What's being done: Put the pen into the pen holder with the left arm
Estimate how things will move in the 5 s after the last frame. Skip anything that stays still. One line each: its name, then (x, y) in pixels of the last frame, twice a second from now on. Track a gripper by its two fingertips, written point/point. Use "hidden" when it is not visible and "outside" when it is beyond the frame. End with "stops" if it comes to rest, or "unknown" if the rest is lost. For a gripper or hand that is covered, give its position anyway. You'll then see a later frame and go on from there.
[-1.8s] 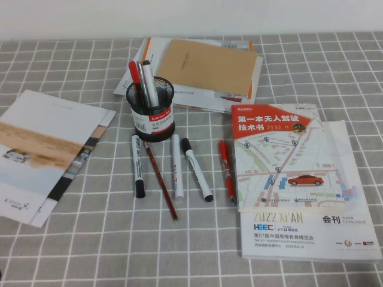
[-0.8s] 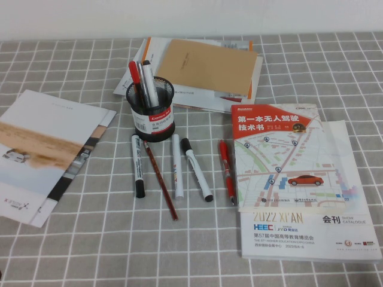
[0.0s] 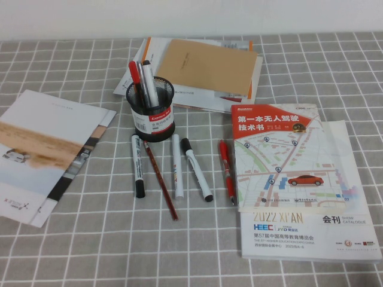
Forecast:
white marker with black cap and printed label: (138, 166) (138, 166) (138, 166) (138, 166) (138, 166) (138, 166) (137, 167) (136, 167) (123, 175) (121, 116) (139, 49)
red and black pencil: (161, 180) (161, 180) (161, 180) (161, 180) (161, 180) (161, 180) (163, 182) (166, 184) (169, 186) stops
robot's left gripper: outside outside outside (60, 222)/(60, 222) (148, 186)/(149, 186) (136, 157)/(147, 158) (130, 169)/(146, 170) (132, 175)/(144, 176) (120, 185)/(126, 186) (106, 150)/(112, 151) (143, 51)/(149, 52)

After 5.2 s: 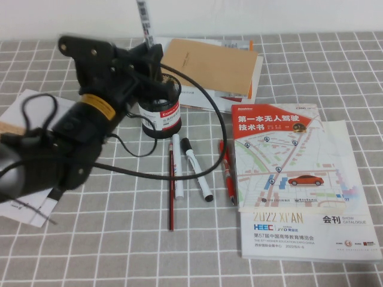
white marker with black cap and printed label: (148, 32) (151, 33) (156, 47) (158, 63) (160, 80) (161, 84) stops
robot's left gripper: (153, 48)/(159, 50) (157, 49)/(162, 49) (161, 63)/(167, 63) (161, 71)/(167, 72) (158, 73)/(170, 74) (133, 49)/(139, 49) (75, 90)/(75, 90) (19, 209)/(19, 209) (6, 222)/(6, 222) outside outside

